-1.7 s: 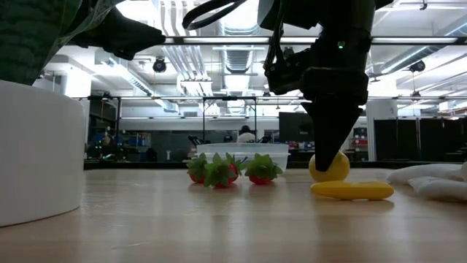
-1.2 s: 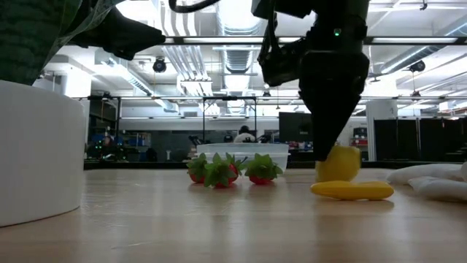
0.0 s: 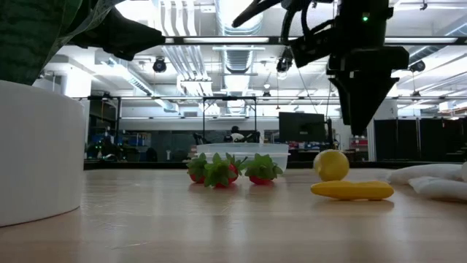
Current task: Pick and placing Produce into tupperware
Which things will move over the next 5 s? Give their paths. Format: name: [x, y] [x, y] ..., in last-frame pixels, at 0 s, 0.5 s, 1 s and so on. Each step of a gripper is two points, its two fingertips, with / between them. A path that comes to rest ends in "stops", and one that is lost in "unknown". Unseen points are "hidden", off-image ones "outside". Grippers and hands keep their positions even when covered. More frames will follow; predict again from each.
yellow lemon: [331, 166] [310, 166] [298, 167] [293, 167] [297, 167] [303, 167] [311, 167] [314, 166] [314, 159] [304, 119] [270, 24]
robot's right gripper: [356, 133]/[348, 124] [350, 133]/[345, 124] [299, 129]/[308, 126] [284, 128]/[295, 128] [281, 141]/[297, 140] [286, 149]/[304, 148] [302, 172]/[319, 167] [304, 182]/[317, 179] [309, 178]/[318, 175] [297, 138]/[304, 139] [249, 14]/[255, 28]

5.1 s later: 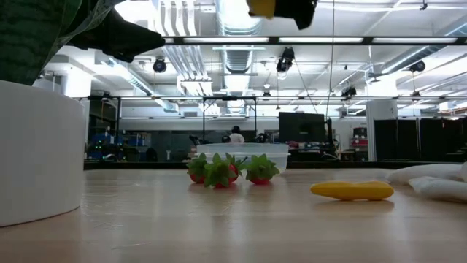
yellow lemon: [263, 3] hidden [269, 0] [260, 30] [257, 79] [245, 112] [247, 134] [250, 145] [251, 146] hidden hidden
robot's left gripper: [163, 44]/[160, 40] [163, 44]/[160, 41] [163, 44]/[160, 40] outside outside [145, 7]/[143, 6] stops
robot's right gripper: outside/[249, 11] outside outside [243, 22]/[245, 31] [247, 85]/[252, 90] [226, 120]/[233, 123] [239, 139]/[244, 141] [242, 151]/[248, 153] [243, 152]/[249, 155] [242, 150]/[249, 153] [238, 48]/[239, 61]

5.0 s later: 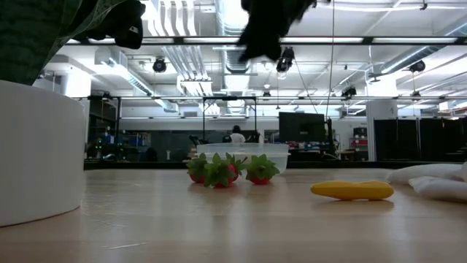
long yellow toy vegetable: [352, 190] [352, 190] [352, 190] [352, 190] [352, 190] [352, 190] [352, 190] [352, 190] [352, 190] [344, 188] [321, 157]
robot's right gripper: [238, 48]/[239, 61] outside outside/[339, 12] [357, 41]/[338, 56] [359, 106]/[336, 108] [360, 136]/[339, 138] [360, 163]/[338, 162] [370, 199]/[346, 192] [368, 198]/[348, 192] [359, 199]/[359, 198] [328, 161]/[328, 161]

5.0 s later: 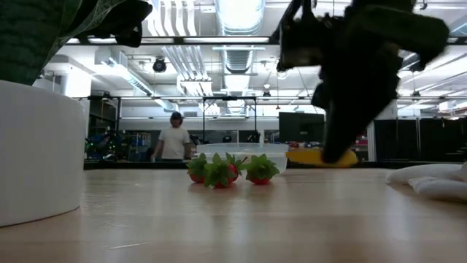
long yellow toy vegetable: [321, 157] [267, 47] [267, 23] [258, 15] [253, 65] [248, 116] [256, 140] [259, 141] hidden hidden hidden
robot's right gripper: [328, 161]/[328, 161] [267, 51]/[267, 52] [268, 29]/[268, 29] [259, 23]/[259, 23] [248, 60]/[248, 61] [248, 118]/[248, 118] [260, 144]/[260, 144] [262, 145]/[262, 145] [262, 145]/[263, 146] [261, 143]/[262, 144] [254, 76]/[255, 78]

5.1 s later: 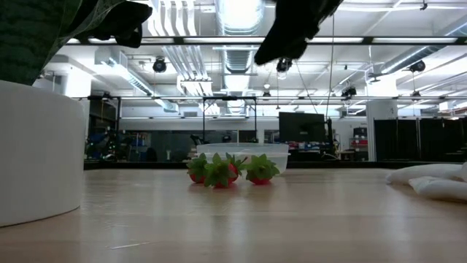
robot's right gripper: [257, 62]/[257, 64] [270, 74]/[271, 75] [260, 117]/[268, 119] [260, 144]/[270, 144] [262, 158]/[272, 158] [265, 164]/[274, 164] [265, 164]/[273, 163] [254, 151]/[262, 152] [254, 152]/[263, 153] [259, 157]/[268, 158] [255, 155]/[264, 157]

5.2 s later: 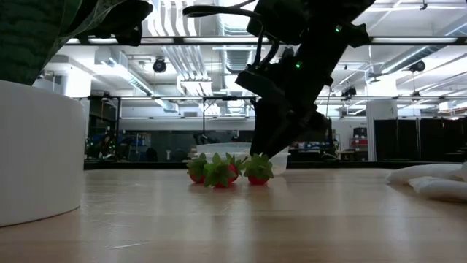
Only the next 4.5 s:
robot's right gripper: [254, 154]/[263, 157] [245, 149]/[254, 152] [244, 150]/[252, 153] [240, 149]/[253, 154] [239, 148]/[254, 152] [249, 156]/[264, 158] [257, 164]/[272, 166] [257, 166]/[273, 167] [257, 169]/[272, 170] [262, 171]/[271, 171]

